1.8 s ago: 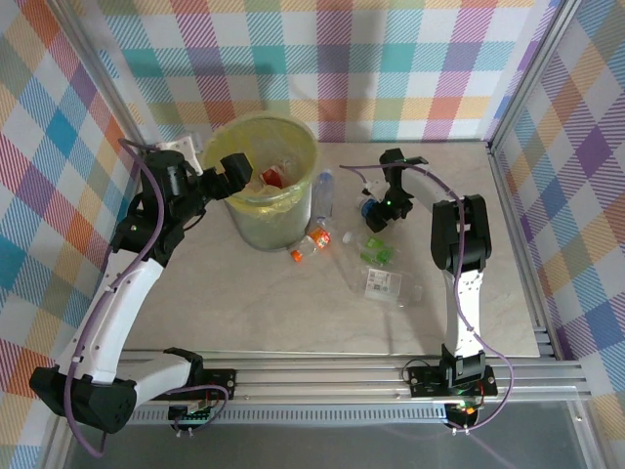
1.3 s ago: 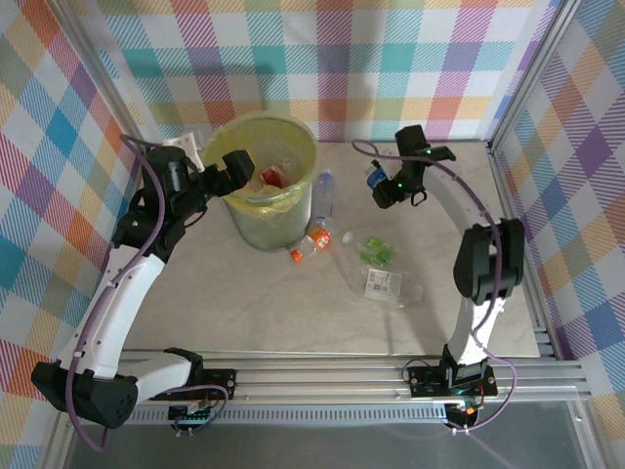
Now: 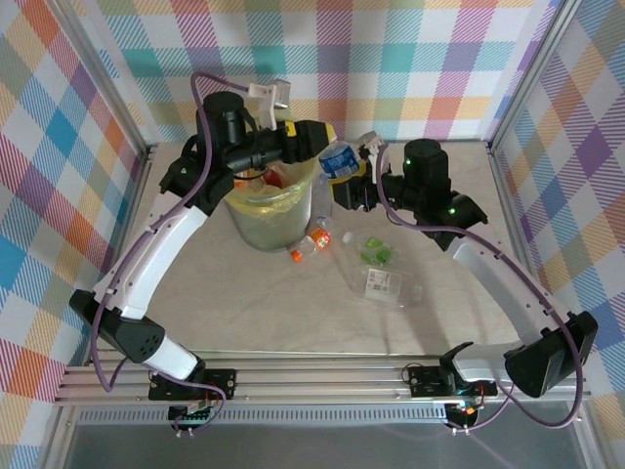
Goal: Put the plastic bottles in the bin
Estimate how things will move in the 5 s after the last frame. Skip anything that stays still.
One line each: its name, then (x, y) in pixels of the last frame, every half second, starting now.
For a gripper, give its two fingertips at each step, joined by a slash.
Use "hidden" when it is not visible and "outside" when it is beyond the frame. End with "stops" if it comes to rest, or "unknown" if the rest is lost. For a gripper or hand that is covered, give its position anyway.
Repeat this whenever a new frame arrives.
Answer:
blue-label bottle: (339, 160) (314, 145) (289, 130) (264, 115) (263, 142) (262, 164) stops
clear unlabelled bottle: (323, 196) (323, 196) (323, 196) (323, 196) (323, 196) (323, 196) (323, 196) (324, 196) (327, 195) (330, 194) (338, 185)
robot's left gripper: (313, 130)/(332, 130) (324, 134)/(334, 134) (310, 125)/(316, 125) (239, 73)/(248, 71) (242, 117)/(250, 114) (248, 131)/(263, 128) (247, 126)/(269, 122) (223, 124)/(257, 117) (208, 149)/(242, 139) (203, 148)/(237, 137) (202, 148)/(237, 137)
robot's right gripper: (329, 184)/(342, 172) (323, 188)/(336, 177) (315, 186)/(340, 165) (321, 153)/(353, 137) (340, 161)/(373, 164) (332, 183)/(362, 190) (326, 183)/(353, 192) (320, 189)/(342, 198) (313, 191)/(333, 198) (321, 193)/(339, 197) (328, 189)/(339, 191)

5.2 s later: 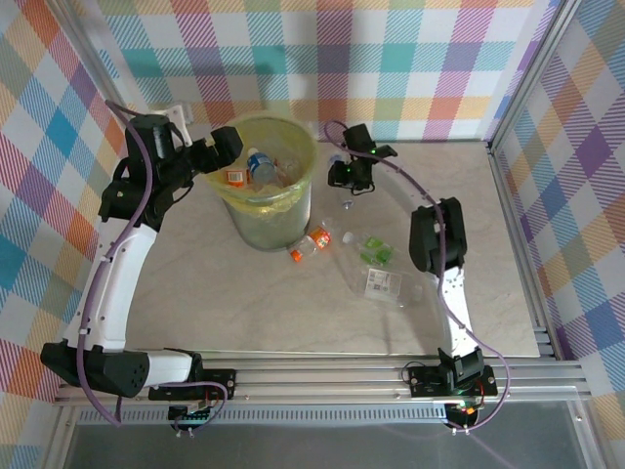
clear unlabelled bottle: (342, 182) (349, 149) (328, 157) (309, 161) (285, 142) (237, 117) (237, 141) (263, 159) (279, 162) stops
robot's left gripper: (200, 147)/(235, 136) (233, 133)/(263, 124) (288, 123)/(316, 120) (299, 127)/(312, 125) (274, 102)/(291, 102) (220, 79)/(242, 82) (232, 103)/(251, 110) (255, 123)/(280, 137) (260, 124)/(288, 139) (260, 132)/(284, 143) (245, 132)/(278, 139)
robot's right gripper: (333, 181)/(344, 183) (337, 153)/(349, 152) (308, 161)/(319, 156) (299, 163)/(309, 157) (290, 170)/(317, 154) (313, 170)/(344, 160) (328, 177)/(363, 174) (351, 177)/(390, 179) (353, 180)/(392, 182) (355, 181)/(394, 183) (373, 196)/(412, 200)

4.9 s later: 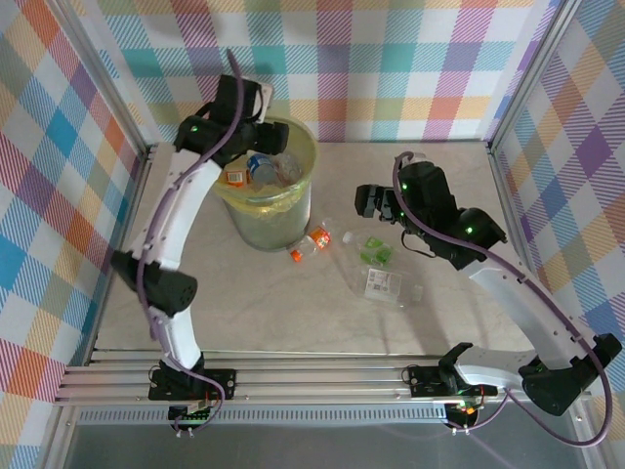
orange-capped bottle: (313, 241) hidden hidden (314, 241) (314, 241) (317, 243) (317, 223) (315, 171) (299, 153) (276, 157) (274, 160)
robot's left gripper: (249, 127)/(280, 134) (293, 202)/(325, 218) (315, 240)/(343, 258) (309, 231)/(333, 245) (308, 233)/(330, 246) (308, 236)/(327, 248) (310, 237)/(323, 245) (327, 184)/(345, 192) (276, 132)/(295, 136) (259, 147)/(286, 151) (265, 150)/(297, 153)
robot's right gripper: (365, 192)/(405, 194) (412, 216)/(447, 231) (417, 222)/(451, 239) (416, 222)/(450, 240) (416, 220)/(448, 238) (415, 222)/(447, 239) (415, 223)/(447, 240) (410, 221)/(442, 236) (398, 219)/(431, 230) (387, 225)/(419, 228) (378, 234)/(410, 232)

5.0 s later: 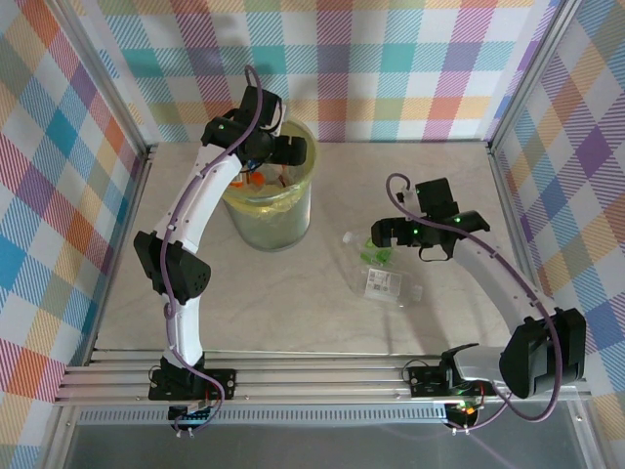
green-label bottle: (372, 250) (372, 250) (372, 250) (376, 246) (383, 233) (373, 212) (363, 191) (347, 172) (324, 158) (301, 143) (270, 134)
robot's left gripper: (266, 150)/(297, 153) (259, 139)/(296, 140) (235, 134)/(276, 134) (224, 138)/(265, 137) (224, 139)/(265, 136) (228, 139)/(268, 135) (242, 141)/(278, 136) (304, 157)/(330, 157) (323, 159)/(337, 159) (314, 146)/(323, 147) (251, 83)/(264, 86)
robot's right gripper: (377, 234)/(410, 232) (370, 244)/(402, 236) (370, 254)/(400, 239) (372, 253)/(400, 239) (375, 248)/(403, 239) (381, 247)/(396, 241) (368, 201)/(385, 195) (336, 199)/(348, 190) (326, 204)/(337, 195) (318, 204)/(342, 185) (348, 196)/(382, 186)

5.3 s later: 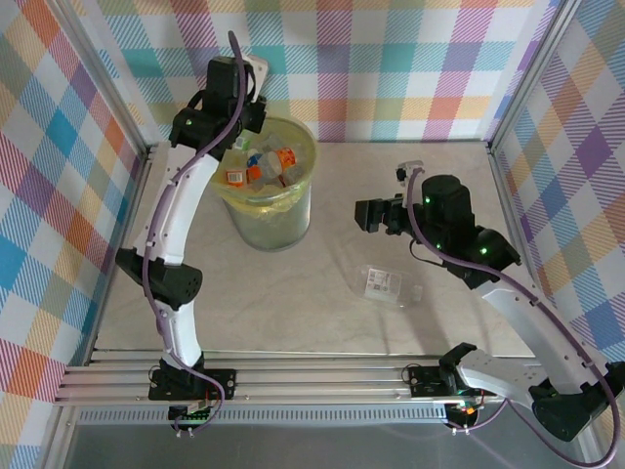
green-label bottle: (244, 132) (244, 141) (245, 149) (245, 158) stops
square white-label bottle: (388, 286) (388, 286) (388, 286) (388, 286) (388, 286) (388, 286) (388, 286) (385, 282) (374, 268) (366, 260) (362, 253)
robot's left gripper: (240, 96)/(252, 100) (244, 111)/(254, 117) (248, 116)/(269, 128) (256, 122)/(279, 134) (266, 130)/(283, 141) (269, 151)/(286, 164) (255, 151)/(286, 168) (222, 155)/(264, 167) (220, 162)/(262, 171) stops
robot's right gripper: (359, 203)/(394, 197) (369, 205)/(405, 202) (369, 206)/(406, 203) (368, 206)/(404, 203) (369, 206)/(406, 203) (382, 223)/(422, 224) (392, 272)/(425, 289) (377, 279)/(401, 303) (368, 239)/(393, 260) (359, 249)/(389, 264) (352, 249)/(382, 263)

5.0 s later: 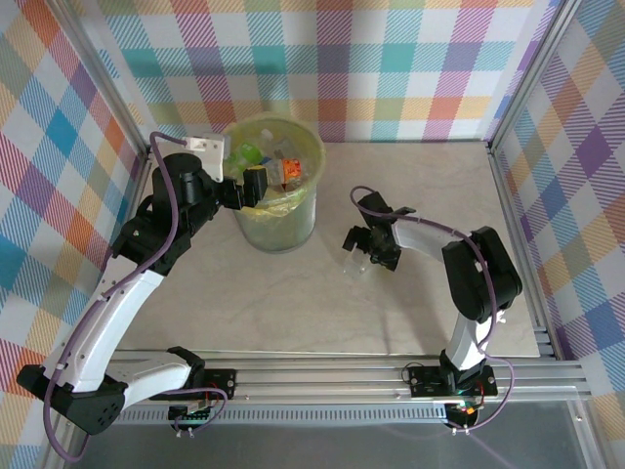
square white-label bottle: (362, 253) (365, 250) (359, 180) (307, 131) (274, 124) (267, 152) (263, 168) stops
robot's left gripper: (216, 162)/(258, 169) (212, 163)/(255, 168) (197, 171)/(240, 166) (189, 178)/(229, 165) (188, 177)/(227, 162) (187, 177)/(226, 163) (188, 177)/(228, 164) (189, 177)/(229, 164) (165, 192)/(205, 175) (153, 249)/(190, 231) (168, 249)/(203, 236)
robot's right gripper: (352, 249)/(381, 263) (359, 247)/(374, 252) (343, 176)/(358, 179) (292, 134)/(306, 137) (258, 125)/(272, 128) (244, 147)/(262, 150) (257, 151)/(283, 153) (271, 147)/(301, 145) (326, 162)/(368, 156) (406, 226)/(447, 225) (418, 241)/(455, 242)

